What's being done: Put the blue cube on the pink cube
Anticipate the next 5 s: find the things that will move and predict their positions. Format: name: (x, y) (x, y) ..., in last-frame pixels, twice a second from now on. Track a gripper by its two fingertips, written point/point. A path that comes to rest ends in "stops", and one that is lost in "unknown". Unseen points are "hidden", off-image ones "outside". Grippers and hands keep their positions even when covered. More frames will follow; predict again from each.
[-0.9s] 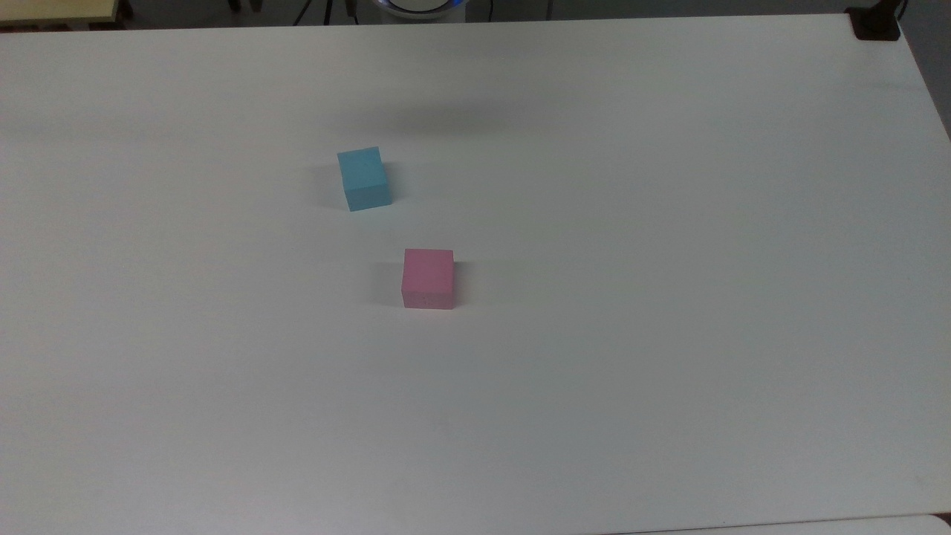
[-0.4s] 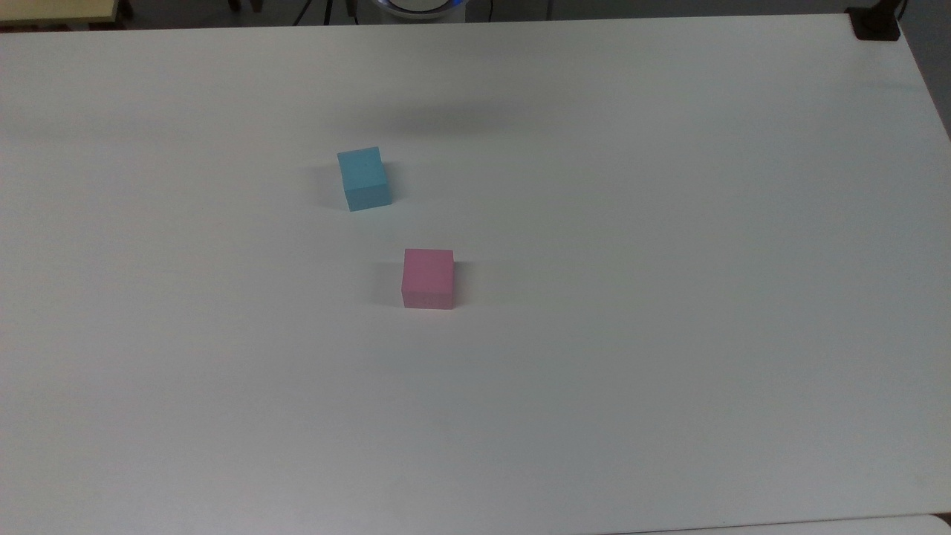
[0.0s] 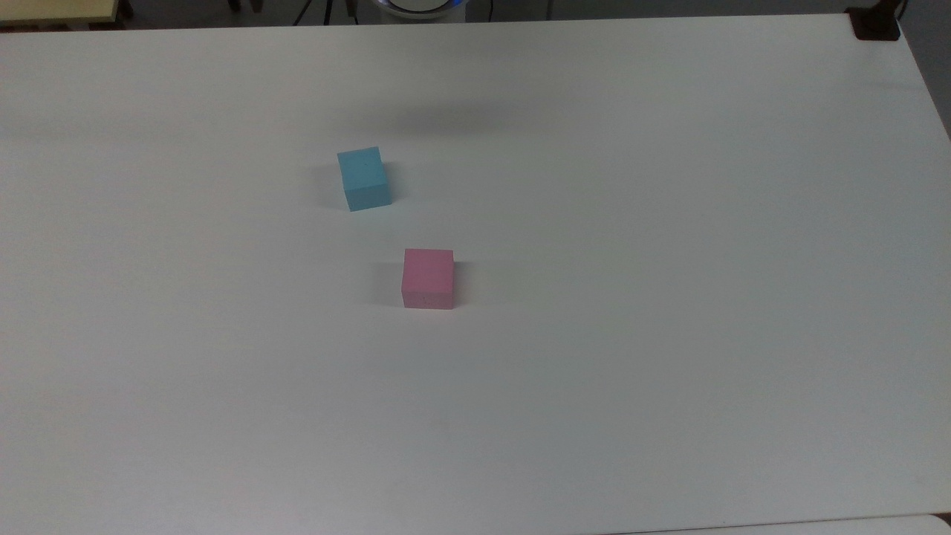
blue cube: (364, 178) (364, 178) (364, 178) (364, 178) (364, 178) (364, 178) (377, 180) (367, 177) (402, 215) (425, 246) (422, 259)
gripper: (262, 9)/(348, 13) (262, 9)/(348, 13) (258, 29)/(340, 14) (267, 56)/(337, 38) (295, 126)/(358, 116) (327, 155)/(388, 149) (357, 178)/(397, 176) (347, 175)/(390, 175) (377, 212)/(420, 212) (408, 244)/(450, 244) (400, 250)/(453, 251)

